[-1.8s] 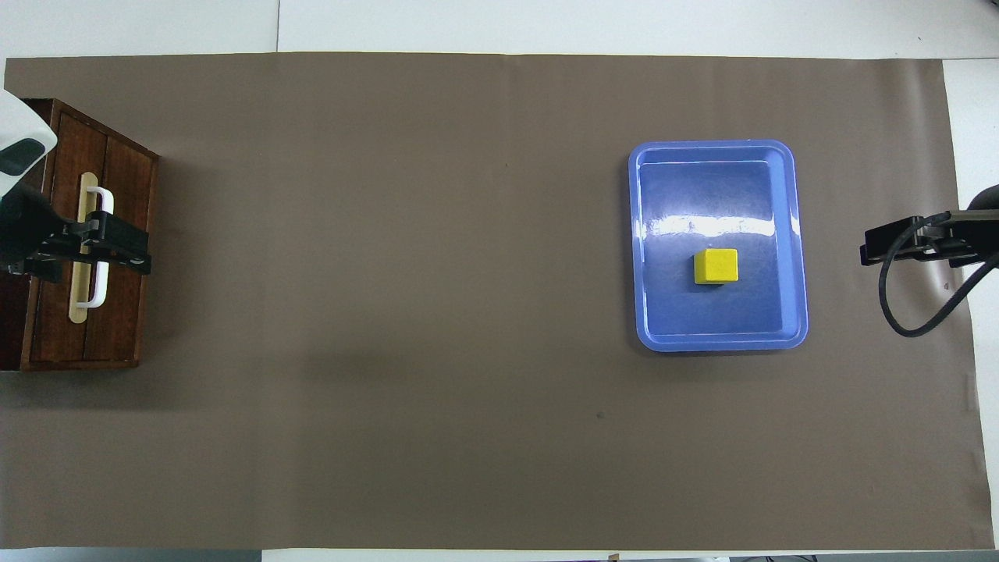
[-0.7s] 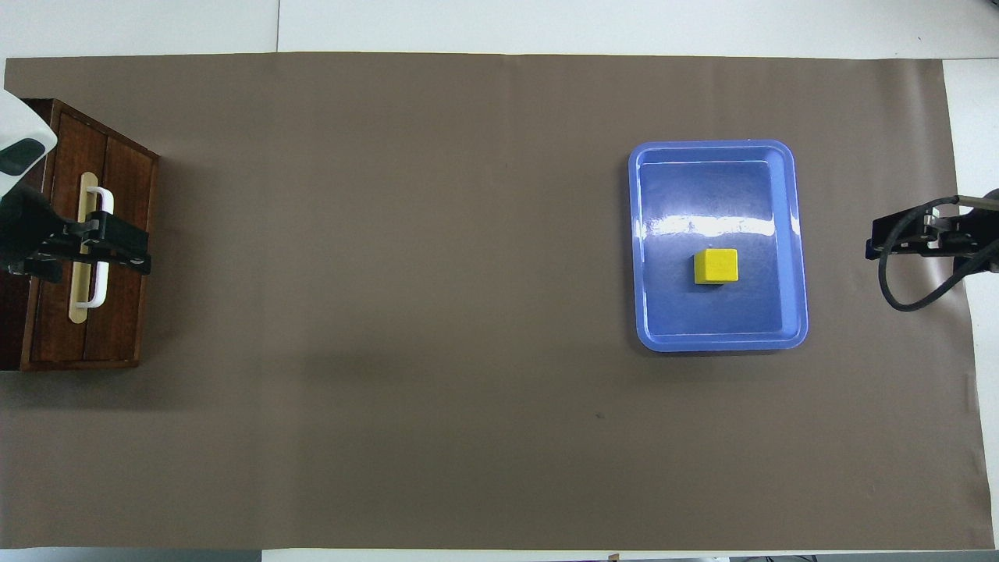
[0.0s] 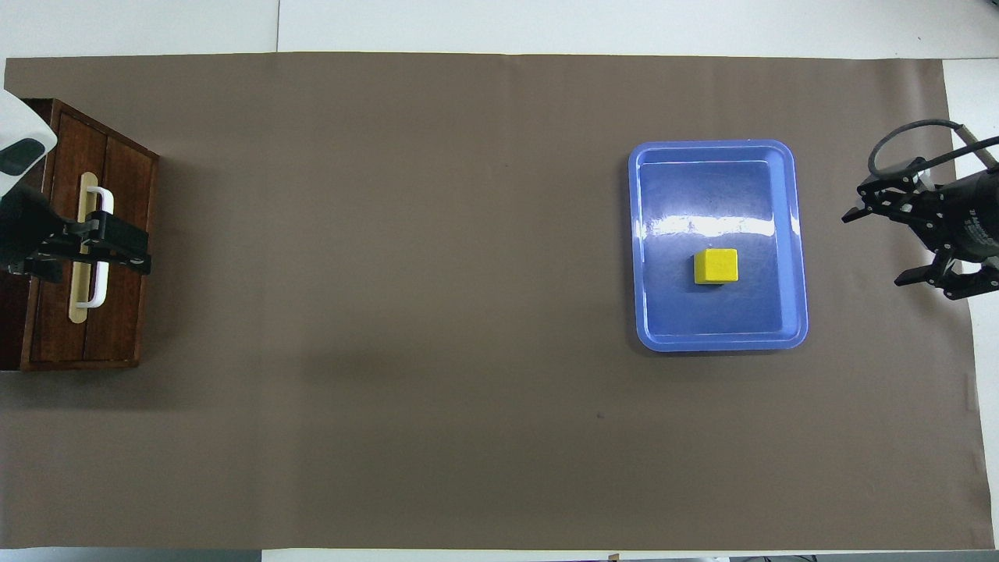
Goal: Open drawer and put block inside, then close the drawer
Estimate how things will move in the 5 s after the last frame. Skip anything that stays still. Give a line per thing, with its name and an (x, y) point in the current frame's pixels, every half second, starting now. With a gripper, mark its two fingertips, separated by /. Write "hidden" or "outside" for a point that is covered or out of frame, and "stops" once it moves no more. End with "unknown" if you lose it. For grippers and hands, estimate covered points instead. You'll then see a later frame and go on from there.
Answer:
yellow block: (716, 265) (716, 265) (716, 265) (716, 265) (716, 265) (716, 265) (716, 265) (716, 265) (715, 268) (707, 258) (647, 220)
robot's left gripper: (142, 264)/(57, 272) (142, 264)/(57, 272) (142, 264)/(57, 272) (142, 264)/(57, 272) (142, 264)/(57, 272) (142, 264)/(57, 272) (142, 264)/(57, 272) (142, 264)/(57, 272) (142, 261)/(57, 270) (127, 214)/(40, 218) (159, 210)/(80, 208)
robot's right gripper: (870, 263)/(836, 199) (812, 242)/(801, 177) (773, 274)/(765, 216) (763, 276)/(757, 221) (745, 277)/(743, 224) (733, 287)/(731, 235) (728, 292)/(727, 241) (725, 293)/(725, 245) (719, 289)/(718, 254) (722, 274)/(720, 241) (724, 211)/(720, 174)

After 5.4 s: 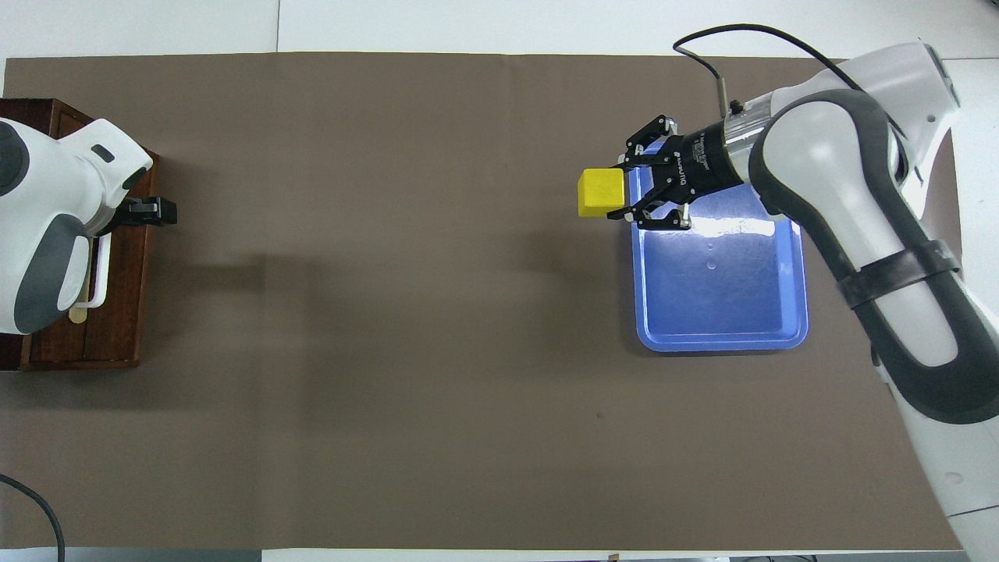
yellow block: (601, 192) (536, 199) (474, 212) (462, 211) (459, 212) (460, 214) (460, 214) (461, 215) (467, 215) stops
wooden drawer with white handle: (66, 239) (66, 239) (81, 237) (102, 236) (119, 236) stops
robot's left gripper: (155, 217)/(82, 218) (170, 226)/(100, 227) (204, 216)/(137, 222) (244, 213)/(178, 219) (277, 208)/(212, 214) (277, 207)/(212, 214) (278, 198)/(210, 207) (310, 169)/(254, 209) (346, 158)/(331, 225) (410, 181)/(411, 249) (427, 182)/(433, 248)
robot's right gripper: (603, 214)/(598, 177) (523, 227)/(520, 189) (485, 234)/(483, 196) (475, 232)/(473, 194) (472, 234)/(470, 197) (472, 235)/(471, 197) (472, 235)/(471, 198) (474, 237)/(472, 199) stops

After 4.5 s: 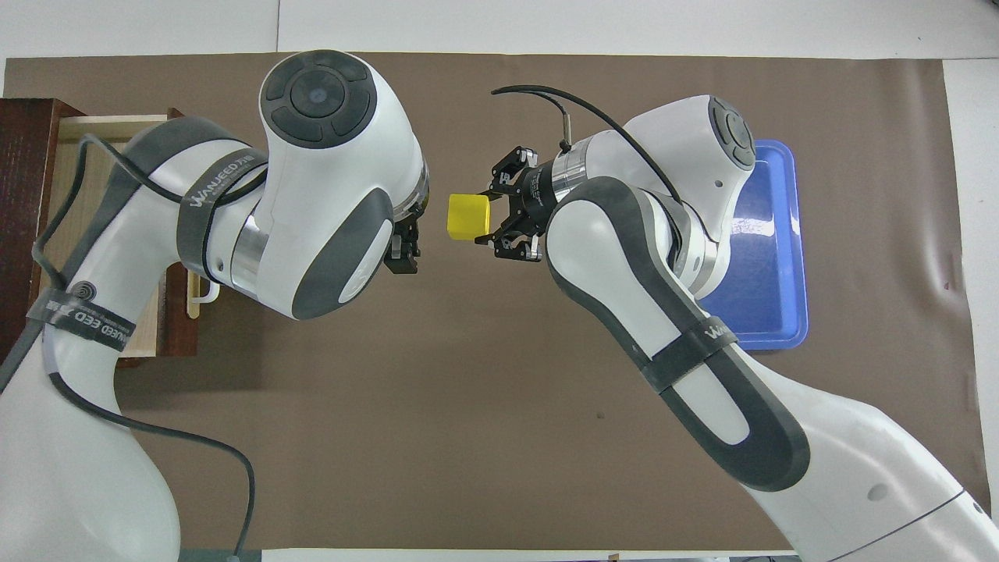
yellow block: (468, 217) (471, 216) (473, 216) (475, 215) (475, 215) (475, 215) (475, 215) (473, 213) (470, 210) (450, 202) (359, 182)
robot's left gripper: (410, 181)/(411, 249) (427, 182)/(432, 248) (440, 171)/(450, 234) (457, 175)/(466, 238) (456, 196)/(461, 235) (456, 198)/(461, 235) (456, 198)/(460, 235) (455, 196)/(460, 234) (451, 190)/(456, 228) (442, 186)/(446, 224) (343, 172)/(345, 212)
robot's right gripper: (480, 238)/(479, 200) (481, 237)/(480, 200) (484, 235)/(483, 198) (484, 236)/(483, 199) (485, 234)/(484, 197) (485, 235)/(484, 198) (485, 235)/(484, 198) (485, 234)/(484, 197) (486, 242)/(486, 188) (495, 240)/(496, 176) (564, 214)/(564, 144)

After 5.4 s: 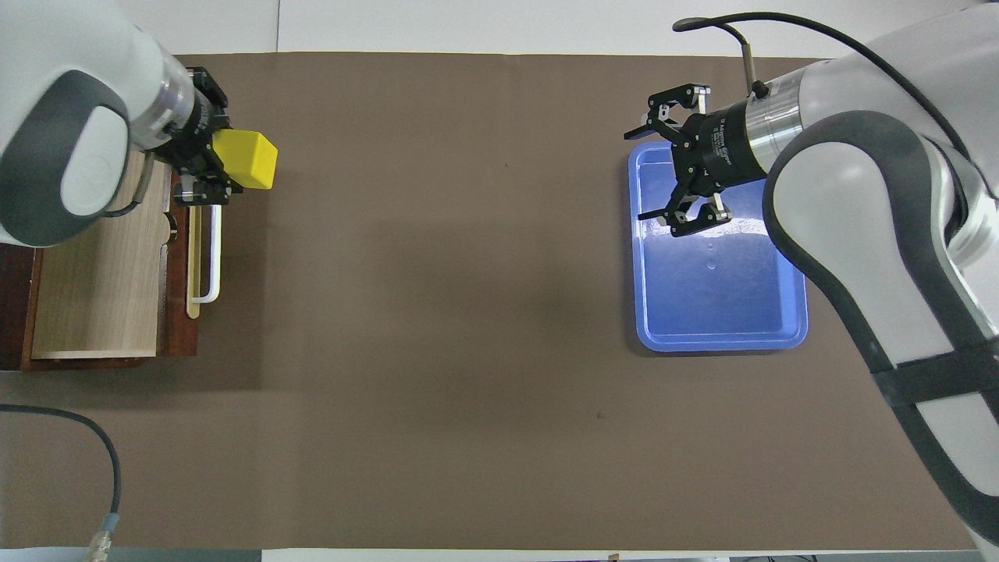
yellow block: (245, 159) (95, 179) (97, 209) (123, 225) (137, 234) (139, 235) (138, 236) (138, 236) (135, 236) hidden hidden
wooden drawer with white handle: (119, 236) (119, 236) (119, 236) (119, 236) (119, 236) (119, 236) (119, 236) (119, 236) (118, 236) (96, 237) (72, 237)
robot's left gripper: (166, 133)/(170, 178) (85, 160)/(86, 202) (90, 193)/(91, 232) (117, 211)/(121, 248) (125, 217)/(129, 254) (132, 220)/(135, 256) (101, 182)/(108, 249) (186, 180)/(182, 249) (185, 206)/(181, 270) (125, 201)/(127, 265) (63, 202)/(68, 267)
robot's right gripper: (688, 217)/(666, 145) (868, 228)/(809, 173) (951, 248)/(867, 224) (931, 270)/(844, 254) (918, 277)/(832, 265) stops

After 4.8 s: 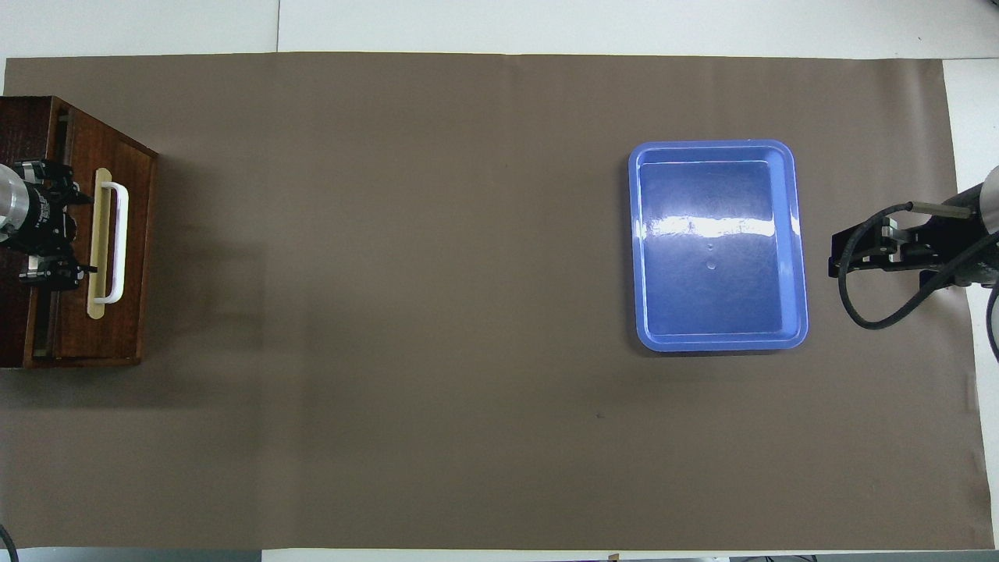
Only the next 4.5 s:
robot's left gripper: (72, 202)/(77, 266) (58, 199)/(59, 265) (38, 192)/outside (82, 254)/(0, 283) (103, 260)/(18, 273) (97, 247)/(11, 257) (96, 242)/(10, 253) stops

